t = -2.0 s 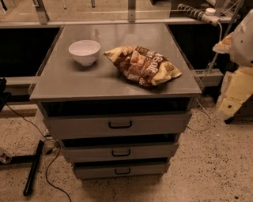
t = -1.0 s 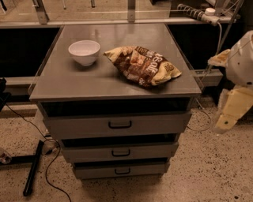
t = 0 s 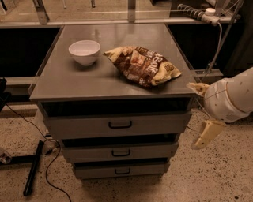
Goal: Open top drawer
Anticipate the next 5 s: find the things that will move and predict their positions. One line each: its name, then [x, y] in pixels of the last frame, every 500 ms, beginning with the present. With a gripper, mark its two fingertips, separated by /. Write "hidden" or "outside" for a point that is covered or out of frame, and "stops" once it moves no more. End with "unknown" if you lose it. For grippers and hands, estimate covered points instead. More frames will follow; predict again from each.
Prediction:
robot gripper with yellow fingers: [187, 85]/[195, 148] [184, 90]/[190, 149] [181, 95]/[186, 151] [176, 101]/[180, 152] [171, 103]/[173, 152] [165, 103]/[168, 151] [160, 102]/[163, 149] [156, 103]/[159, 144] [155, 106]/[156, 138] [154, 109]/[154, 133] [154, 115]/[154, 133]

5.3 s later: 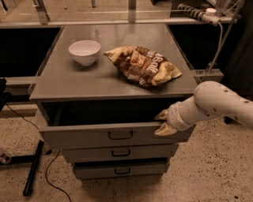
gray drawer with black handle: [119, 125] [119, 125] [119, 125] [119, 126] [119, 127] [119, 128] [119, 131] stops
robot gripper with yellow fingers: [155, 118]/[155, 133] [154, 119]/[154, 133] [153, 119]/[154, 133] [154, 119]/[154, 133] [153, 120]/[154, 134] [152, 124]/[153, 135] [154, 129]/[154, 140] [153, 128]/[154, 139] [154, 126]/[157, 148] [157, 122]/[163, 164] [158, 123]/[163, 166]

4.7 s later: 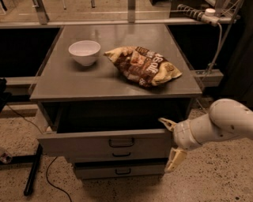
gray drawer with black handle: [119, 130] [119, 131] [119, 133] [119, 135] [119, 138] [119, 137] [119, 137] [119, 141] [120, 147] [120, 150] [121, 150]
robot gripper with yellow fingers: [159, 119]/[166, 171] [157, 125]/[161, 164] [157, 131]/[160, 159] [157, 136]/[159, 157] [157, 141]/[159, 154] [158, 136]/[164, 165] [159, 131]/[168, 176] [163, 140]/[167, 172] [165, 157]/[168, 170] [168, 162]/[170, 175] [170, 165]/[170, 178]

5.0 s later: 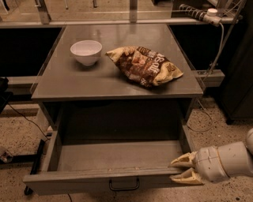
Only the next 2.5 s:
gray drawer with black handle: [121, 150] [121, 150] [121, 151] [120, 154] [120, 160] [120, 160]
robot gripper with yellow fingers: [170, 165]/[170, 178] [172, 158]/[176, 191] [178, 156]/[194, 200] [176, 165]/[180, 200] [177, 181]/[180, 195] [179, 165]/[187, 200]

